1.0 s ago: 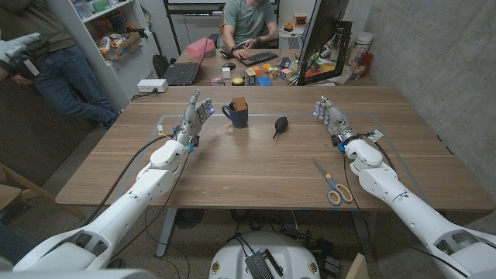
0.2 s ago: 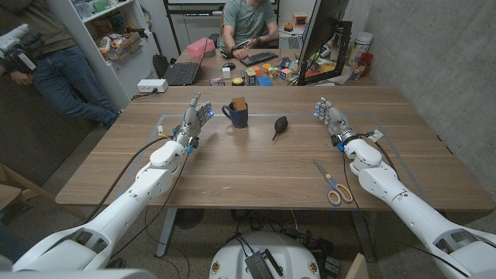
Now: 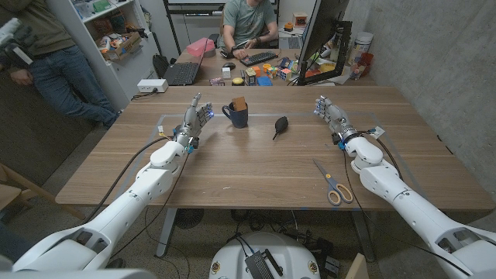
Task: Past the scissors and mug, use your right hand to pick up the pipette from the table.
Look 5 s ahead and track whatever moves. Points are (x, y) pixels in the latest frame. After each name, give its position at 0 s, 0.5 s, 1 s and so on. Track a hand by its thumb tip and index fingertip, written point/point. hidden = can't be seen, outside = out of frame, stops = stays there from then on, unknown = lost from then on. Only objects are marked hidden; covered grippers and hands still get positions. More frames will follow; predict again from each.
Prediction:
right robot hand: (321, 96)/(316, 100) (314, 95)/(312, 92) (305, 94)/(305, 86) (295, 94)/(291, 83) (283, 94)/(278, 83) (277, 98)/(270, 85) (275, 103)/(267, 89) (276, 108)/(263, 92) (280, 112)/(263, 95) (284, 115)/(265, 100) (284, 118)/(266, 105)

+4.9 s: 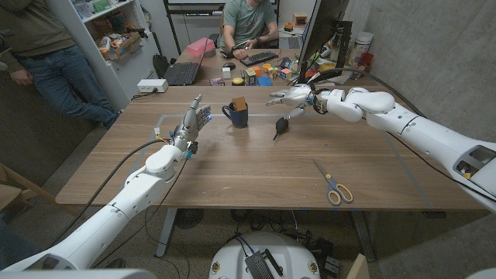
black rubber bulb pipette: (281, 126) (281, 126) (281, 126) (281, 126) (281, 126) (281, 126) (282, 125) (283, 124) (283, 121) (282, 113) (282, 100)
right robot hand: (284, 118)/(267, 104) (284, 121)/(266, 108) (285, 123)/(267, 111) (289, 126)/(269, 114) (290, 127)/(271, 117) (290, 128)/(274, 120) (289, 127)/(277, 123) (290, 126)/(278, 122) (289, 122)/(277, 118) (288, 113)/(276, 110) (288, 100)/(275, 97)

